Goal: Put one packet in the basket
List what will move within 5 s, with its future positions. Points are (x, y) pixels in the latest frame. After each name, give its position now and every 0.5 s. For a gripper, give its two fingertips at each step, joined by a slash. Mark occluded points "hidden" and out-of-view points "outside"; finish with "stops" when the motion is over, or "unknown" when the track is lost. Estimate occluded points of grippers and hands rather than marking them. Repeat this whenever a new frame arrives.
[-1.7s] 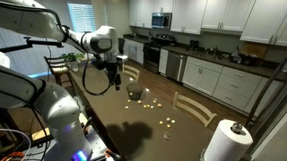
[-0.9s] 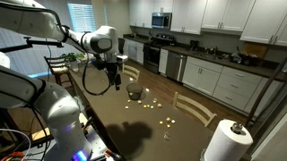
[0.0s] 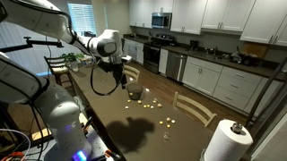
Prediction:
gripper: (124, 89)/(118, 84) (127, 92)/(120, 88) (132, 92)/(124, 88) (134, 94)/(126, 91) (135, 97)/(127, 93) (139, 98)/(131, 95) (140, 98)/(132, 95) (143, 98)/(135, 96) (144, 99)/(136, 97) stops

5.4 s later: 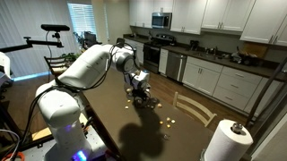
small orange packet: (139, 102) (139, 102) (139, 102) (138, 101) (137, 98) (136, 96) (134, 93) (131, 87) (130, 83) stops
gripper: (142, 103)/(135, 100) (141, 104)/(137, 102) (140, 103)/(137, 102) (139, 103)/(137, 102) (138, 100)/(136, 100) (138, 97)/(136, 97) (137, 92)/(135, 92) (133, 86)/(131, 86) (131, 82)/(129, 83) (130, 83)/(128, 84) (131, 83)/(126, 84)

